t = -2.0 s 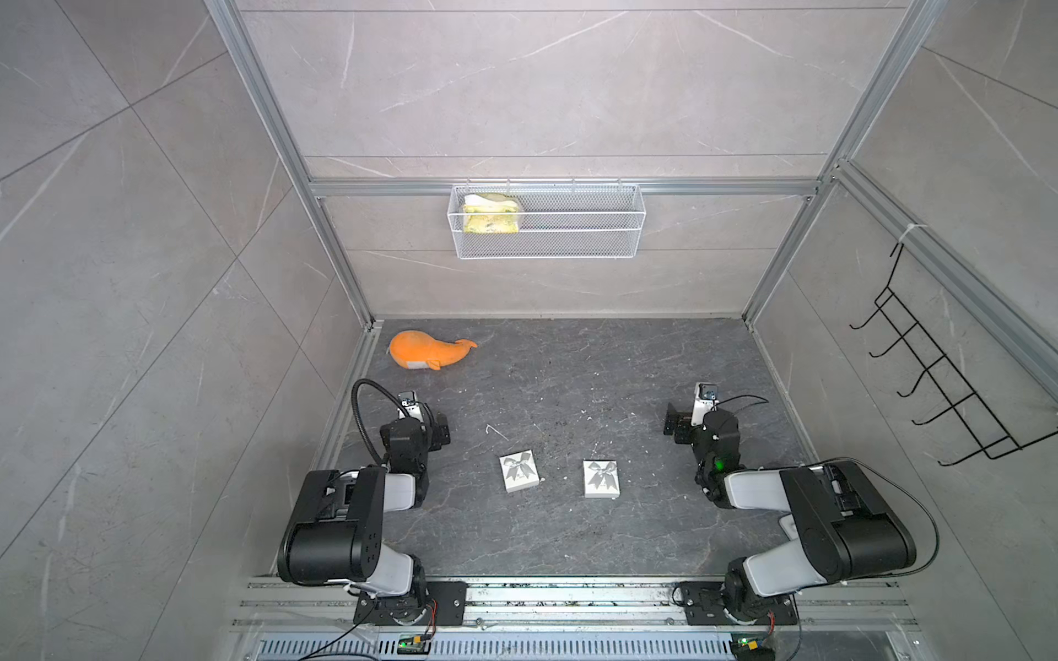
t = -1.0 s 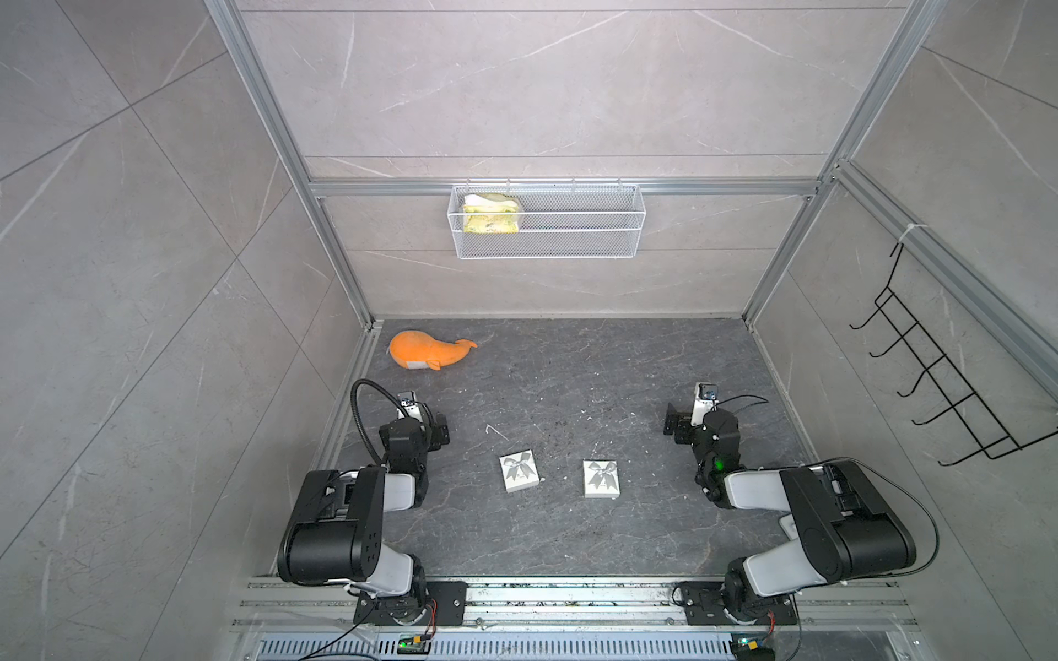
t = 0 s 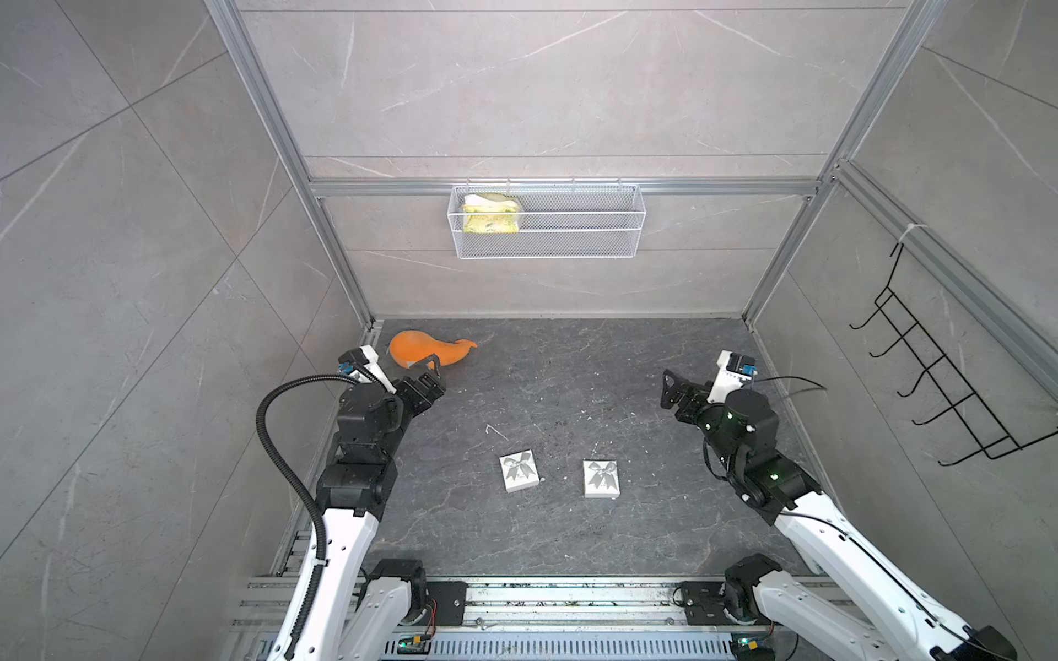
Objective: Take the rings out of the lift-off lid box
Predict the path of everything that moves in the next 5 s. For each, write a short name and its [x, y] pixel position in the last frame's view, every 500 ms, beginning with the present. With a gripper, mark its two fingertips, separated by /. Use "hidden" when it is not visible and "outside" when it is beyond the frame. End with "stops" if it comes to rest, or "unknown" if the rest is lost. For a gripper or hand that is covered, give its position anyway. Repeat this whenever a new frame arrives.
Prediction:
white box lid with grey bow: [600, 478] [600, 478] hidden hidden [600, 478] [600, 478] [600, 478] [600, 478] [598, 469] [597, 441] [598, 432]
white box base with grey insert: [600, 481] [600, 481] hidden hidden [600, 481] [600, 481] [600, 481] [600, 481] [598, 473] [597, 445] [597, 435]
robot's left gripper: [403, 380]/[438, 358] [407, 434]/[445, 407] [405, 451]/[445, 423] [408, 452]/[448, 426] [408, 453]/[448, 426] [408, 453]/[449, 427] [408, 453]/[449, 427] [409, 453]/[449, 427] [431, 452]/[472, 432] [514, 471]/[554, 477] [556, 484]/[594, 517]
robot's right gripper: [664, 373]/[703, 382] [607, 447]/[651, 445] [582, 483]/[625, 478] [582, 482]/[624, 480] [580, 479]/[620, 478] [581, 480]/[618, 479] [582, 479]/[616, 477] [583, 480]/[615, 478] [583, 471]/[614, 470] [580, 442]/[611, 443] [583, 432]/[614, 435]

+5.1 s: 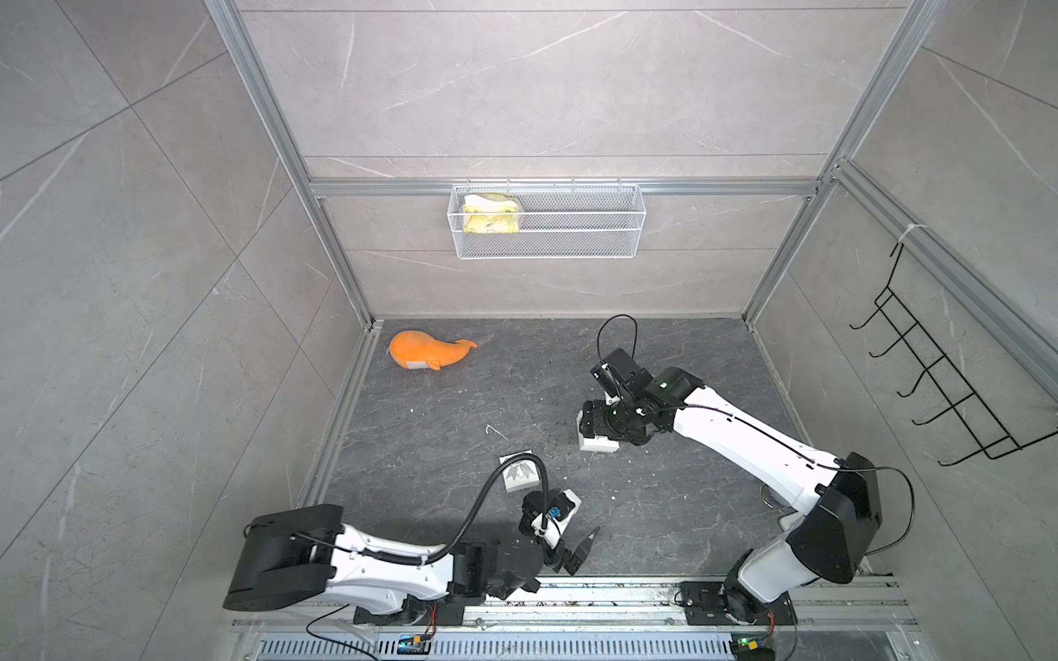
robot's left gripper: [561, 489]/[598, 527] [588, 470]/[628, 505] [593, 462]/[630, 490] [581, 451]/[616, 473] [577, 443]/[610, 462] [578, 443]/[607, 460] [576, 439]/[608, 457] [575, 437]/[608, 457] [562, 424]/[597, 443] [566, 419]/[601, 438] [569, 414]/[606, 432]

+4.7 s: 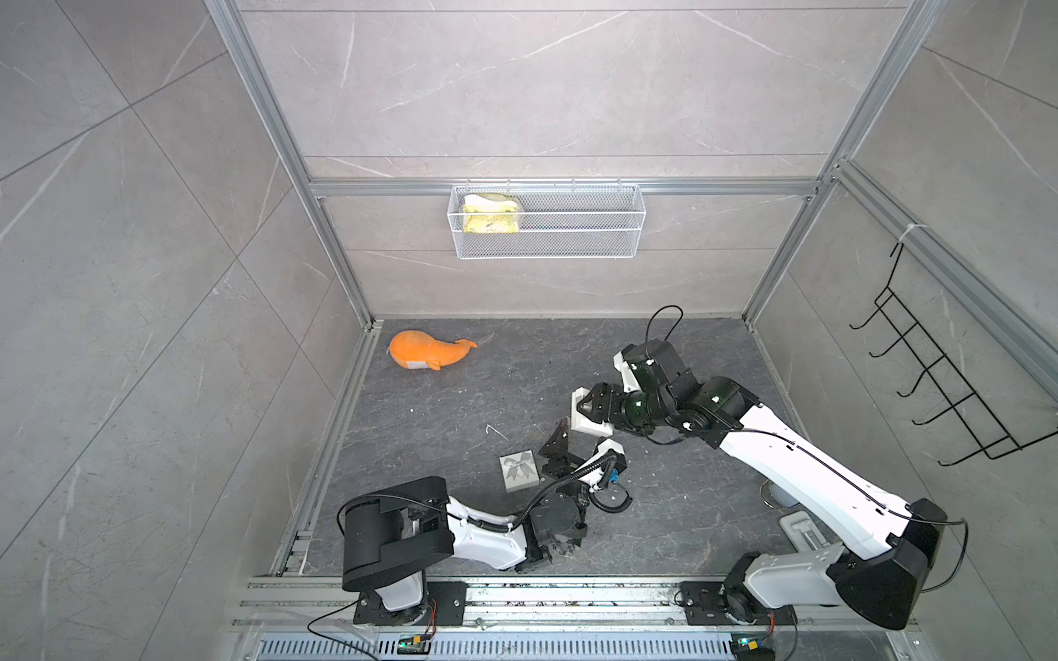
white box lid with grey bow: [592, 410] [587, 420] [588, 420] [590, 420] [595, 418] [606, 412] [628, 409] [646, 443] [641, 464] [636, 469] hidden
white box base with grey insert: [590, 413] [584, 430] [585, 431] [585, 431] [584, 432] [583, 438] [586, 466] [585, 494] stops
robot's left gripper: [568, 418]/[603, 436] [570, 414]/[606, 431] [572, 416]/[605, 432] [574, 416]/[604, 432] [575, 419]/[605, 434] [567, 423]/[599, 437] [580, 450]/[613, 464] [570, 459]/[605, 472] [518, 422]/[562, 429] [478, 421]/[526, 425] [449, 423]/[499, 418]
robot's right gripper: [579, 410]/[606, 418] [575, 421]/[602, 429] [577, 421]/[604, 430] [579, 420]/[606, 430] [582, 421]/[610, 430] [589, 410]/[618, 418] [616, 401]/[647, 409] [631, 439]/[662, 447] [626, 459]/[657, 467] [619, 460]/[655, 470] [594, 461]/[635, 467]

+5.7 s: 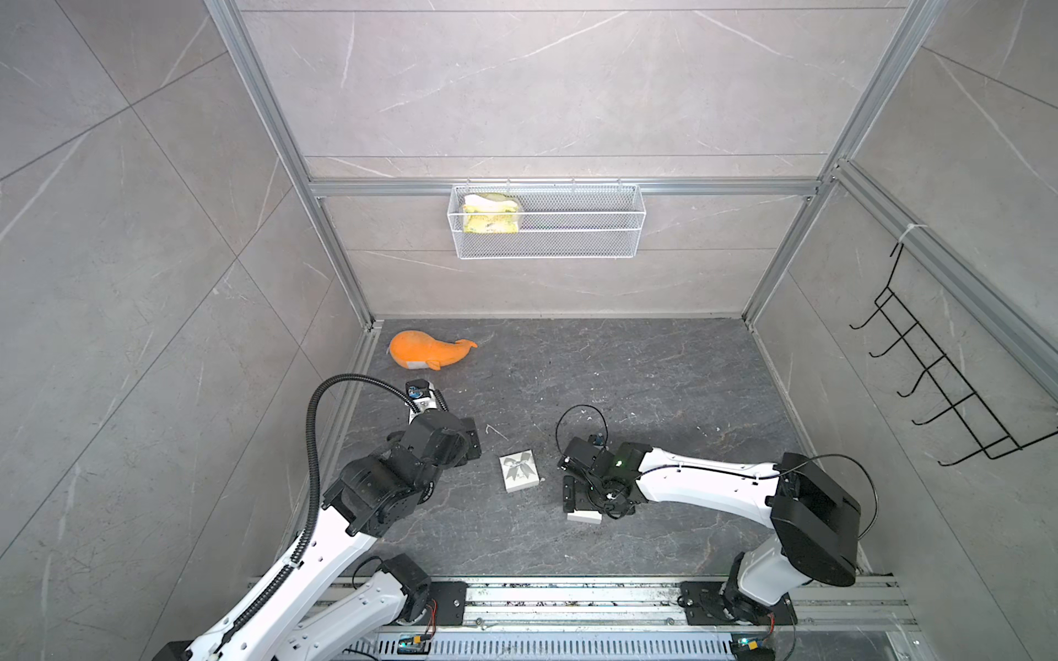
white box base with grey insert: [585, 502] [585, 502] [584, 502] [585, 501] [585, 493] [573, 482] [567, 473] [563, 462] [560, 454] stops
robot's left gripper: [420, 434]/[470, 424] [419, 435]/[469, 426] [417, 436]/[468, 427] [416, 437]/[466, 428] [415, 438]/[466, 428] [448, 452]/[494, 444] [505, 470]/[534, 458] [526, 463]/[535, 458] [534, 463]/[540, 459] [534, 455]/[538, 452] [540, 451]/[543, 449]
robot's right gripper: [569, 502]/[610, 503] [565, 497]/[599, 497] [563, 499]/[603, 498] [566, 503]/[598, 501] [573, 488]/[600, 494] [561, 477]/[583, 489] [556, 467]/[574, 481] [555, 454]/[569, 469] [553, 447]/[565, 463] stops

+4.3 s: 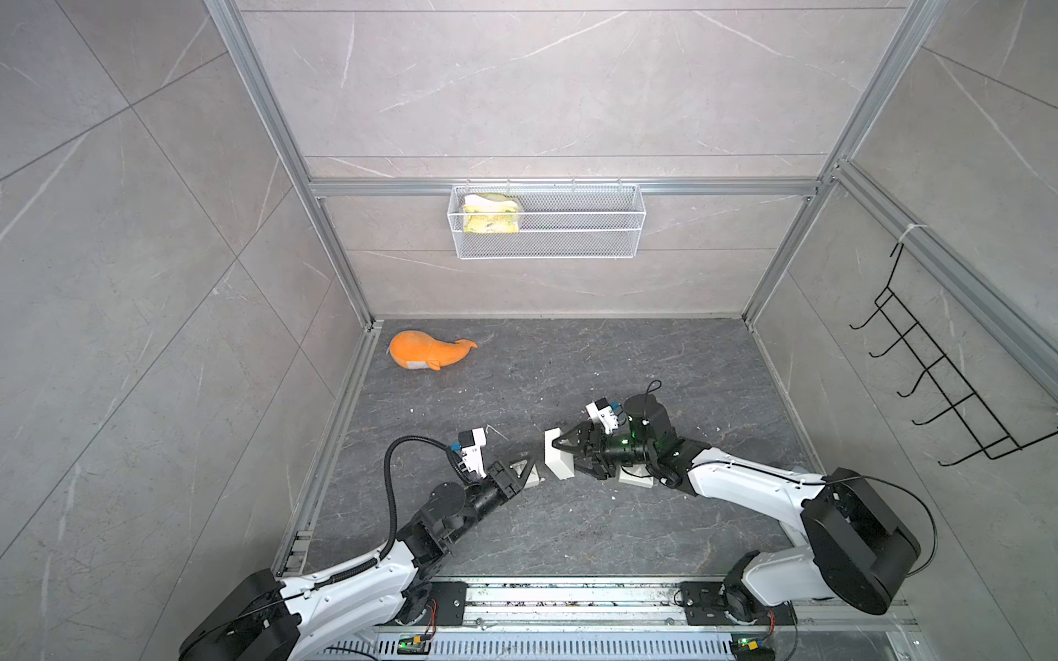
white box base with grey insert: [560, 453] [557, 453] [556, 453] [555, 452] [552, 446] [554, 449] [574, 464] hidden [575, 473] stops
robot's left gripper: [532, 455]/[537, 451] [538, 455]/[542, 453] [543, 449]/[545, 448] [543, 448]/[543, 447] [543, 446]/[543, 446] [551, 443]/[552, 443] [585, 465]/[586, 465] [588, 480]/[596, 485] [559, 457]/[586, 470] [520, 493]/[546, 501] [519, 492]/[545, 499]
robot's right gripper: [553, 446]/[565, 462] [551, 444]/[562, 460] [550, 444]/[560, 460] [549, 444]/[559, 460] [547, 445]/[559, 463] [582, 432]/[603, 443] [612, 448]/[639, 453] [625, 461]/[655, 464] [618, 469]/[649, 468] [582, 473]/[606, 462] [576, 473]/[594, 462]

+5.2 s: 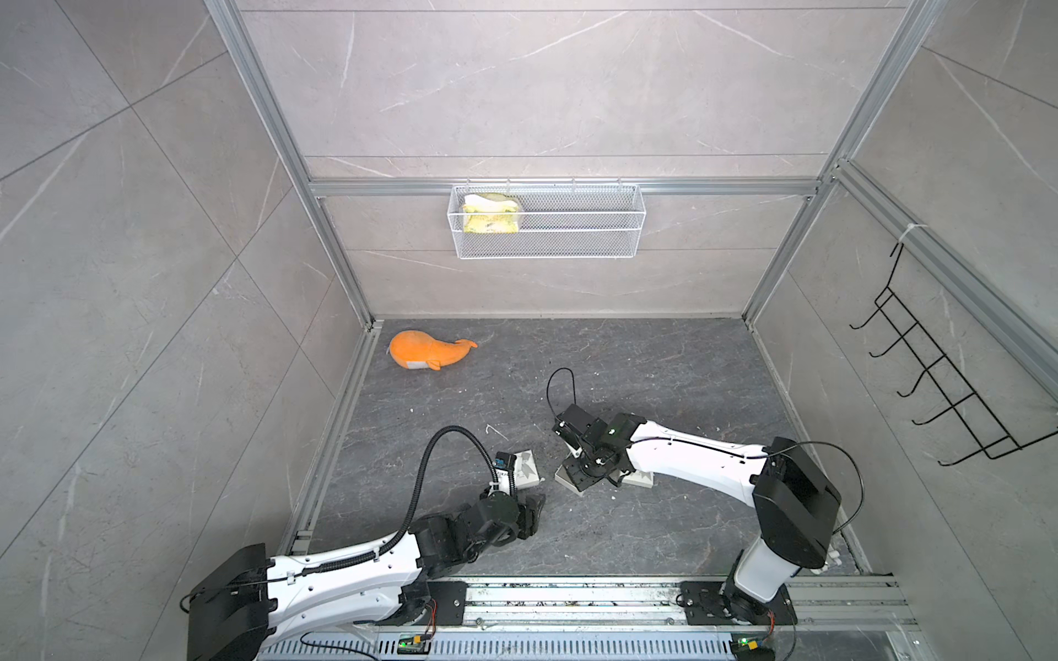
robot's left gripper: [518, 491]/[544, 498] [518, 492]/[544, 499] [518, 491]/[545, 498] [521, 495]/[548, 503] [537, 493]/[564, 504] [543, 484]/[570, 494] [541, 482]/[568, 485] stops

